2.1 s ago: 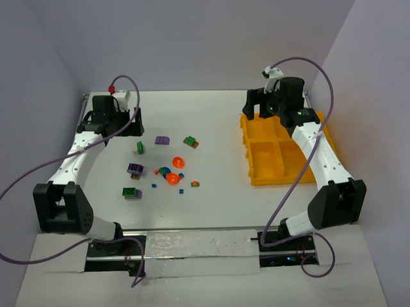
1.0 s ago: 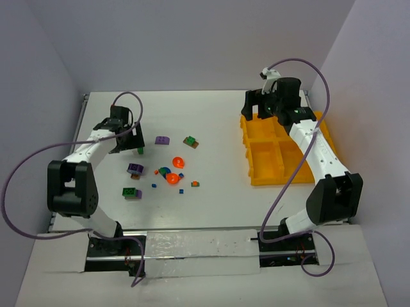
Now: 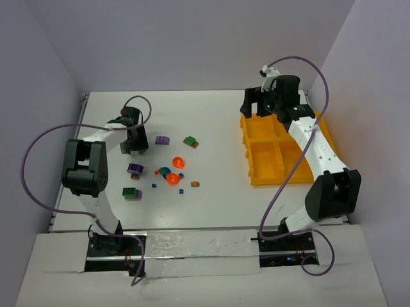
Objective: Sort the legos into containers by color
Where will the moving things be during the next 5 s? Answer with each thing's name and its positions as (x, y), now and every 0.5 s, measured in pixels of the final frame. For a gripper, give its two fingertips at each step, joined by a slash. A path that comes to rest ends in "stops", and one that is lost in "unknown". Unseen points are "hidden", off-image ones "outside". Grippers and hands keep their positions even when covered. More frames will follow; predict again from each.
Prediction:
green rectangular brick: (140, 148) (140, 148) hidden (178, 122) (183, 118) hidden hidden hidden (199, 128) (197, 135) (192, 135)
white brick: (136, 149) (136, 149) hidden hidden hidden hidden hidden hidden (194, 126) (192, 133) (187, 133)
robot's left gripper: (131, 153)/(144, 150) (135, 151)/(144, 149) (141, 133)/(151, 132) (171, 122)/(180, 128) (174, 117)/(184, 124) (177, 116)/(186, 123) (174, 115)/(188, 124) (164, 122)/(182, 139) (166, 123)/(175, 134) (180, 128)/(181, 138) (183, 129)/(184, 141)
robot's right gripper: (241, 109)/(260, 105) (236, 111)/(255, 108) (225, 111)/(241, 110) (196, 103)/(211, 102) (184, 114)/(196, 111) (181, 120)/(190, 116) (181, 120)/(185, 118) (195, 113)/(198, 112) (201, 129)/(203, 125) (194, 141)/(194, 135) (191, 137)/(191, 132)

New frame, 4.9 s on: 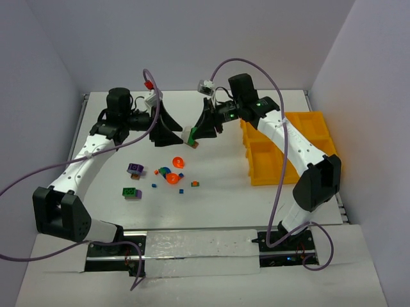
green rectangular brick: (193, 135) (192, 134) (192, 133) (199, 134) hidden hidden (254, 122) (254, 122) (254, 122) hidden hidden
white brick: (187, 134) (186, 132) (186, 131) (181, 125) (176, 118) (172, 113) (176, 119) (184, 127) hidden hidden hidden
robot's left gripper: (183, 129)/(183, 140) (185, 131)/(185, 139) (186, 132)/(186, 137) (178, 123)/(179, 128) (173, 115)/(176, 119) (171, 115)/(175, 119) (171, 116)/(175, 120) (179, 126)/(184, 133) (180, 121)/(185, 128) (185, 124)/(189, 131) (185, 122)/(191, 131)
robot's right gripper: (192, 137)/(192, 131) (190, 137)/(190, 131) (190, 135)/(190, 130) (216, 132)/(218, 127) (249, 122)/(254, 119) (253, 123)/(259, 120) (249, 115)/(262, 109) (208, 106)/(217, 105) (188, 123)/(197, 120) (181, 127)/(188, 123) (183, 128)/(185, 126)

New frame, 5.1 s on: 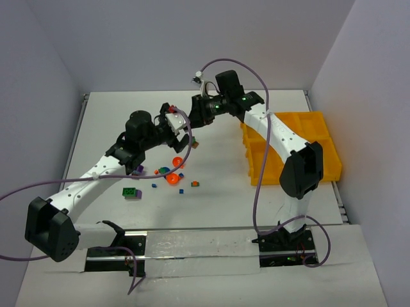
robot's left gripper: (182, 117)/(194, 136) (163, 109)/(180, 122) (158, 116)/(176, 123) (155, 114)/(174, 120) (154, 114)/(173, 120) (153, 113)/(172, 120) (155, 116)/(172, 125) (152, 120)/(159, 133) (157, 125)/(160, 140) (161, 131)/(164, 145) (163, 142)/(164, 148)
robot's right gripper: (184, 127)/(187, 126) (277, 102)/(282, 102) (310, 112)/(316, 112) (307, 116)/(312, 116) (301, 121)/(310, 121) (301, 117)/(314, 117) (311, 88)/(333, 87) (275, 91)/(294, 88) (261, 97)/(278, 93) (261, 97)/(278, 93) (253, 98)/(269, 94)

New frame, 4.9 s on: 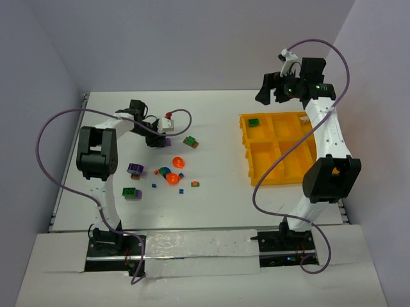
purple rectangular brick: (164, 142) (172, 123) (192, 123) (195, 122) hidden (287, 109) (286, 116) (281, 120) (278, 124) stops
robot's left gripper: (164, 140)/(165, 146) (166, 123)/(168, 130) (190, 121)/(192, 129) (191, 118)/(194, 127) (187, 111)/(196, 132) (167, 107)/(181, 124) (162, 110)/(177, 124) (153, 111)/(170, 123) (149, 111)/(167, 123) (146, 112)/(164, 123) (136, 113)/(154, 119)
robot's right gripper: (256, 98)/(273, 93) (220, 117)/(232, 118) (192, 115)/(200, 115) (189, 121)/(195, 120) (196, 119)/(198, 119) (284, 106)/(288, 106) (287, 113)/(291, 113) (277, 119)/(281, 118) (274, 119)/(284, 117) (269, 100)/(287, 97) (196, 118)/(206, 109)

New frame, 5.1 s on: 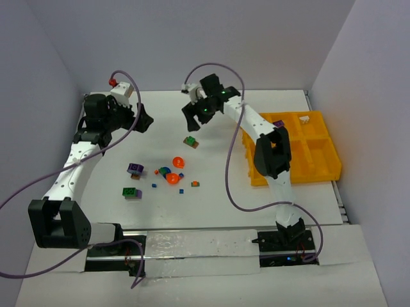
green square brick: (190, 140) (190, 140) (190, 140) (190, 140) (199, 111) (195, 100) (192, 96) (190, 96) (190, 98) (190, 99) (211, 93)
brown flat brick: (191, 143) (191, 143) (191, 142) (190, 142) (197, 113) (193, 101) (190, 96) (188, 97) (187, 98) (186, 100) (171, 100)
robot's left gripper: (135, 113)/(153, 119) (134, 113)/(152, 119) (134, 115)/(152, 120) (134, 116)/(152, 121) (142, 120)/(157, 125) (161, 115)/(175, 116) (173, 109)/(185, 109) (179, 106)/(189, 106) (185, 104)/(189, 104) (186, 105)/(188, 105) (171, 108)/(173, 107)
robot's right gripper: (189, 130)/(199, 121) (191, 144)/(199, 134) (189, 148)/(196, 138) (189, 143)/(192, 139) (196, 117)/(200, 115) (194, 97)/(200, 99) (190, 94)/(196, 97) (189, 96)/(195, 99) (186, 98)/(192, 100) (187, 98)/(193, 100) (223, 89)/(230, 90)

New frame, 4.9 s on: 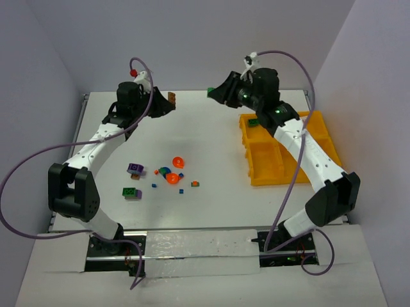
green square brick: (211, 93) hidden hidden (252, 132) stops
brown flat brick: (172, 100) (169, 100) (169, 102) (172, 102) (191, 112) (199, 120) (214, 114) (262, 120) (318, 140) hidden hidden
robot's left gripper: (173, 107)/(175, 106) (170, 107)/(172, 107) (169, 108)/(171, 108) (172, 109)/(174, 109) (190, 119)/(191, 120) (194, 127)/(194, 129) (194, 124)/(194, 130) (173, 114)/(180, 126) (170, 118)/(180, 128) (169, 115)/(179, 126) (167, 116)/(177, 126)
robot's right gripper: (210, 93)/(216, 95) (248, 115)/(255, 114) (250, 125)/(257, 124) (242, 117)/(258, 114) (202, 105)/(209, 99) (197, 115)/(197, 107) (196, 117)/(196, 117) (265, 109)/(266, 108) (323, 141)/(326, 140) (324, 151)/(327, 150) (323, 159)/(328, 157)

